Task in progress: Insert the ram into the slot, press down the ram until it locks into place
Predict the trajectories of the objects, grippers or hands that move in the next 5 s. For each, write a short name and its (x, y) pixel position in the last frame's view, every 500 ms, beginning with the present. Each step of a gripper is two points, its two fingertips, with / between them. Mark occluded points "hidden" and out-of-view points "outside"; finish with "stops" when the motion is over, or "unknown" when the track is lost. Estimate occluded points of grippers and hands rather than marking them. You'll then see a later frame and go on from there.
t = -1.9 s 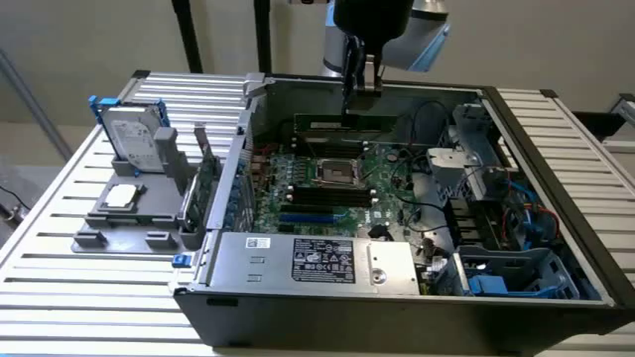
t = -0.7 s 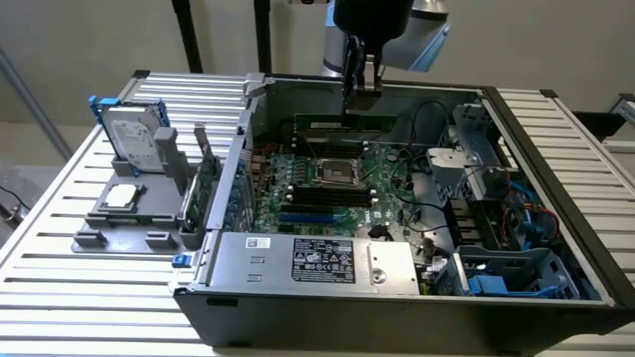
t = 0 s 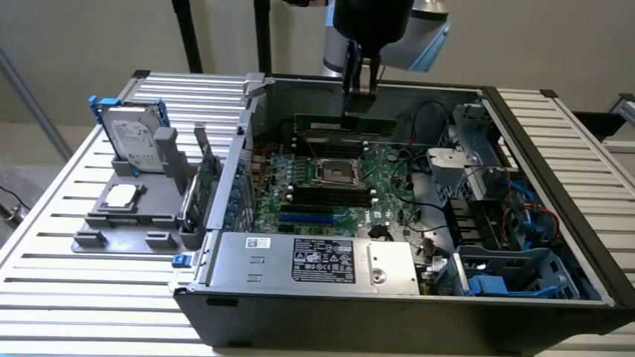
green RAM stick: (345, 125) (345, 128) (344, 134) (344, 144) (343, 155) (343, 160) (341, 165) (341, 168) (340, 173) (339, 178) (338, 181)
gripper: (353, 114)/(353, 115) (352, 118)/(352, 119) (350, 121)/(350, 123) (349, 131)/(349, 132) (349, 144)/(349, 146) (347, 149)/(347, 150) (346, 153)/(346, 155) (345, 157)/(345, 159) (344, 162)/(344, 163) (343, 166)/(343, 167) (342, 170)/(342, 171)

